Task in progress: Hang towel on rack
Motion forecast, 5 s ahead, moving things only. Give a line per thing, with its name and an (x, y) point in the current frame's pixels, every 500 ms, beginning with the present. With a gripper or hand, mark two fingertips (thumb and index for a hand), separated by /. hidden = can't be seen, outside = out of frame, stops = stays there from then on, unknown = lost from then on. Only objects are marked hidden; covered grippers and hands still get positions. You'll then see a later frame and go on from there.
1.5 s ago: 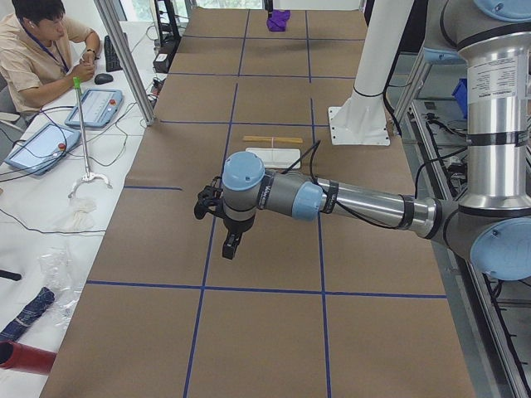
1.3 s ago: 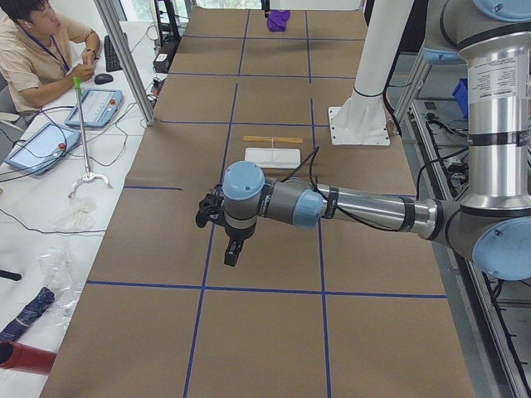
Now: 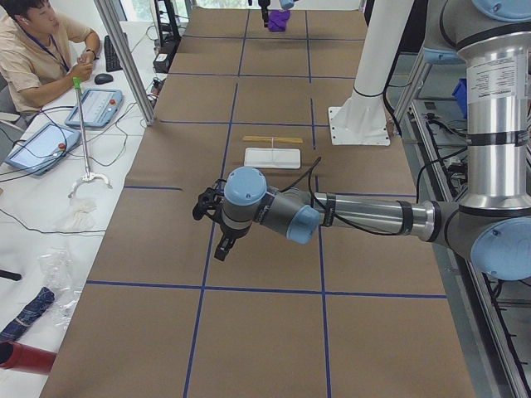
purple towel: (278, 21) (278, 21) (278, 21) (278, 21) (277, 22) (277, 23) (274, 27) (267, 37) (265, 51) (265, 66) (264, 82)
robot's left gripper: (220, 257)/(236, 233) (225, 255)/(240, 231) (228, 256)/(243, 231) (230, 254)/(245, 229) (230, 254)/(245, 229) (231, 250)/(245, 224) (233, 202)/(240, 177) (234, 143)/(235, 121) (254, 109)/(248, 89) (264, 89)/(253, 72) (265, 77)/(251, 62)
robot's right gripper: (274, 30)/(273, 23) (278, 30)/(277, 23) (273, 32)/(273, 25) (274, 33)/(274, 26) (273, 32)/(273, 29) (270, 29)/(270, 29) (264, 17)/(264, 17) (262, 17)/(262, 17) (259, 34)/(259, 35) (263, 48)/(263, 48) (266, 53)/(266, 53)

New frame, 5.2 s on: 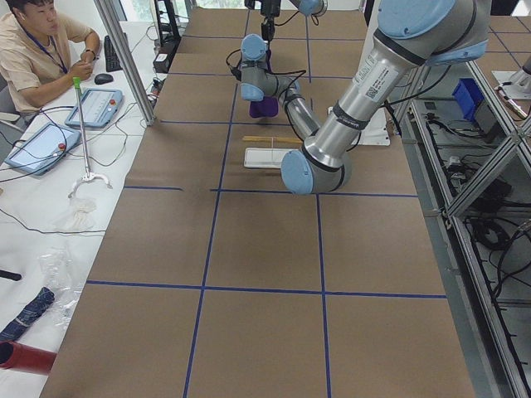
purple towel: (264, 88) (264, 91) (264, 94) (265, 97) (267, 121) (267, 131) (267, 138) (266, 145) (267, 148) stops
robot's left gripper: (266, 75)/(251, 61) (264, 72)/(257, 65) (261, 70)/(261, 69) (264, 74)/(263, 74) (277, 99)/(277, 99) (270, 128)/(270, 128) (265, 145)/(265, 145) (263, 166)/(268, 158) (250, 186)/(261, 166) (227, 214)/(240, 194) (203, 255)/(220, 233)
robot's right gripper: (266, 54)/(266, 54) (266, 53)/(266, 53) (266, 53)/(266, 53) (268, 40)/(271, 42) (263, 30)/(269, 32) (262, 31)/(267, 33) (260, 31)/(266, 33) (257, 34)/(262, 33) (254, 33)/(257, 28) (257, 24)/(257, 17) (261, 18)/(259, 11)

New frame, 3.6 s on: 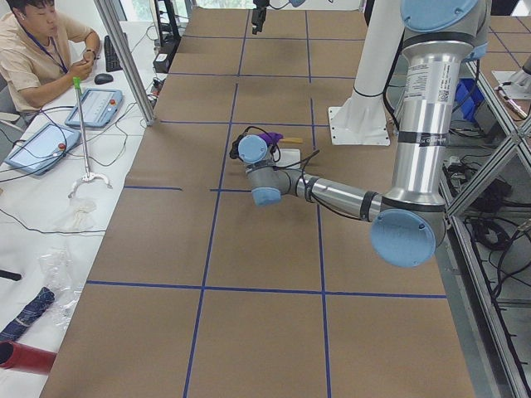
hand on the left: (86, 60)/(92, 64) (86, 60)/(92, 64) (86, 60)/(92, 64) (86, 61)/(92, 65) (86, 61)/(92, 65) (86, 60)/(92, 64) (85, 60)/(91, 64) (80, 57)/(83, 58) (61, 50)/(54, 37) (67, 67)/(68, 70) (73, 79)/(78, 91)
robot's left gripper: (262, 173)/(270, 160) (244, 192)/(254, 171) (219, 225)/(233, 205) (202, 266)/(219, 243) (218, 280)/(230, 252) (229, 282)/(240, 254) (228, 279)/(240, 252) (219, 271)/(234, 246) (215, 267)/(231, 242) stops
robot's right gripper: (255, 36)/(260, 34) (255, 31)/(257, 25) (258, 21)/(257, 14) (262, 18)/(260, 12) (262, 20)/(260, 14) (262, 20)/(260, 14) (258, 17)/(256, 10) (257, 16)/(255, 10) (258, 16)/(255, 9) (262, 16)/(259, 10) (262, 17)/(260, 10)

